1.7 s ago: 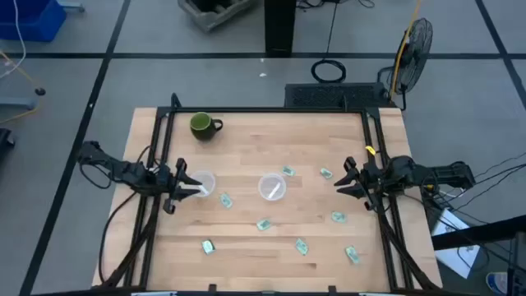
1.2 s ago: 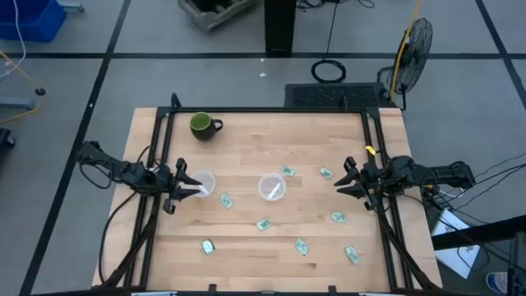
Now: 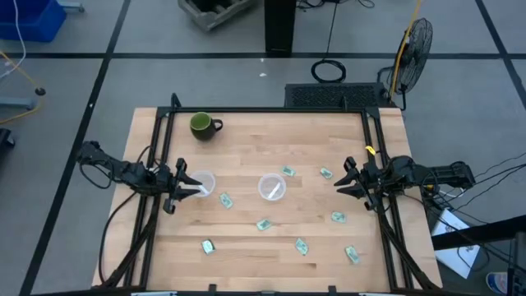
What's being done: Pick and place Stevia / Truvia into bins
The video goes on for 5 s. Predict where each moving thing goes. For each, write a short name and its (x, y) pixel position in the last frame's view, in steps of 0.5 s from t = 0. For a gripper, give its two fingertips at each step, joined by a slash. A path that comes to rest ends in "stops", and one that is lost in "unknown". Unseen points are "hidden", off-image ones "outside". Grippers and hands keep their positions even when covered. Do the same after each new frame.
green sweetener packet: (326, 173) (326, 173) (326, 173) (326, 173) (326, 173) (326, 173) (326, 173) (326, 172) (307, 169) (292, 174) (281, 181)
robot's left gripper: (202, 185)/(200, 192) (202, 185)/(200, 192) (202, 185)/(200, 191) (201, 179)/(198, 184) (199, 161)/(200, 167) (198, 156)/(199, 162) (198, 154)/(199, 160) (198, 154)/(199, 160) (198, 154)/(199, 159) (195, 149)/(197, 154) (195, 150)/(198, 154)
robot's right gripper: (335, 192)/(332, 187) (335, 192)/(333, 187) (339, 181)/(337, 176) (338, 182)/(336, 177) (329, 168)/(329, 161) (326, 175)/(328, 168) (330, 178)/(333, 171) (328, 179)/(331, 174) (307, 172)/(307, 171) (277, 177)/(277, 177) (272, 190)/(272, 190)

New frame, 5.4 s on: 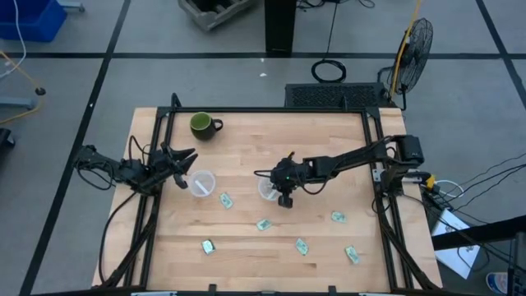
robot's left gripper: (195, 150)/(198, 155) (195, 150)/(198, 155) (200, 156)/(201, 161) (223, 167)/(225, 174) (230, 202)/(231, 209) (226, 205)/(227, 210) (225, 200)/(226, 206) (224, 202)/(224, 202) (227, 194)/(227, 194) (202, 183)/(202, 183) (201, 185)/(202, 186)
robot's right gripper: (272, 187)/(272, 187) (272, 187)/(272, 183) (278, 179)/(278, 175) (282, 170)/(282, 166) (285, 166)/(285, 162) (286, 158)/(287, 154) stops

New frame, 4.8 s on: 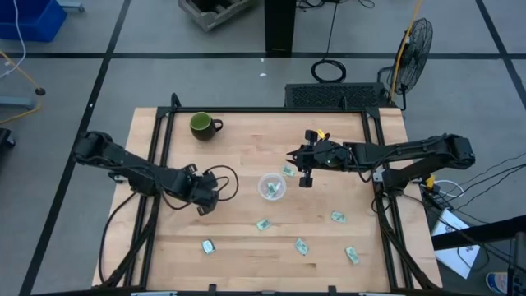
green sweetener packet: (288, 171) (288, 171) (288, 171) (288, 171) (288, 171) (288, 171) (288, 171) (288, 169) (285, 171) (278, 180) (274, 185)
robot's left gripper: (205, 188)/(205, 188) (204, 182)/(205, 184) (203, 179)/(206, 184) (211, 179)/(214, 184) (217, 170)/(219, 175) (218, 167)/(221, 173) (219, 167)/(221, 173) (219, 168)/(221, 173) (219, 168)/(221, 173) (220, 165)/(223, 170) (228, 166)/(230, 171)
robot's right gripper: (287, 159)/(287, 154) (287, 159)/(287, 154) (294, 163)/(295, 159) (293, 164)/(294, 156) (286, 168)/(286, 160) (285, 166)/(285, 159) (282, 169)/(282, 163) (282, 165)/(282, 164) (281, 158)/(281, 158) (276, 179)/(276, 179) (273, 181)/(273, 181)

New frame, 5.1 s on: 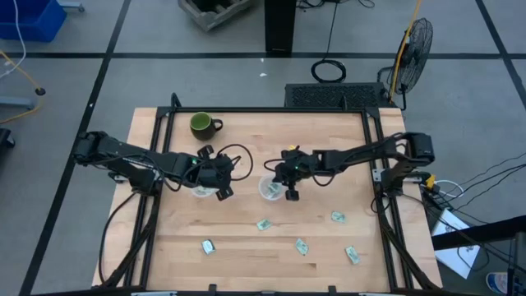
robot's left gripper: (228, 166)/(230, 171) (228, 166)/(231, 171) (229, 172)/(231, 177) (223, 218)/(223, 224) (210, 236)/(212, 241) (206, 236)/(207, 240) (208, 240)/(209, 245) (209, 239)/(209, 240) (205, 198)/(205, 199) (204, 178)/(205, 179) (204, 178)/(206, 181)
robot's right gripper: (272, 181)/(272, 181) (270, 186)/(270, 186) (267, 185)/(267, 180) (272, 180)/(272, 176) (271, 179)/(270, 175) (263, 174)/(262, 169) (260, 157)/(260, 153) stops

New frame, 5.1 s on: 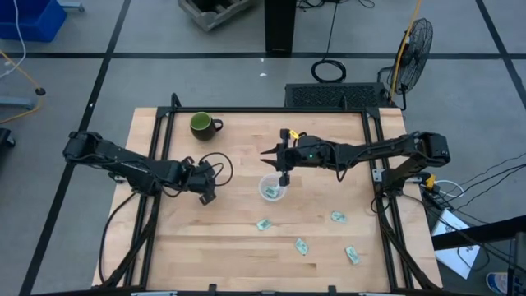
green sweetener packet: (339, 217) (339, 217) (339, 217) (339, 217) (338, 217) (334, 215) (326, 213) (320, 212) stops
robot's left gripper: (207, 178)/(209, 181) (210, 177)/(213, 181) (226, 171)/(228, 175) (229, 170)/(230, 175) stops
robot's right gripper: (261, 159)/(261, 154) (283, 185)/(282, 178) (317, 199)/(320, 193) (331, 211)/(335, 208) (332, 215)/(336, 211) (333, 213)/(334, 213) (318, 208)/(318, 208) (301, 200)/(301, 200) (313, 207)/(313, 205) (314, 209)/(314, 208) (317, 209)/(319, 205)

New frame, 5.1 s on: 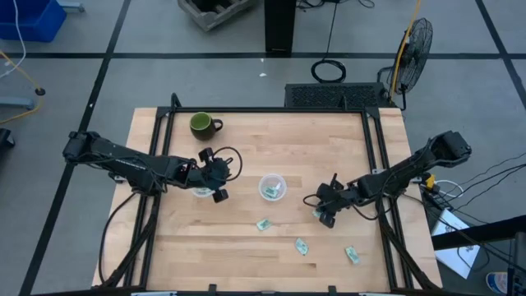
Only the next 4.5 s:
green sweetener packet: (319, 213) (319, 213) (317, 209) (298, 176) (274, 183) (273, 186) stops
robot's left gripper: (230, 169)/(232, 174) (230, 169)/(232, 174) (230, 169)/(232, 174) (230, 166)/(232, 171) (232, 161)/(234, 165) (232, 161)/(234, 165) (242, 182)/(242, 186) (255, 212)/(255, 216) (263, 217)/(263, 221) (263, 214)/(262, 222)
robot's right gripper: (316, 210)/(317, 206) (316, 211)/(317, 207) (312, 212)/(312, 212) (298, 170)/(298, 170) (273, 181)/(273, 181) (272, 185)/(272, 182) (273, 178)/(273, 173) (283, 170)/(284, 165) (284, 163)/(284, 158) (283, 159)/(284, 153)

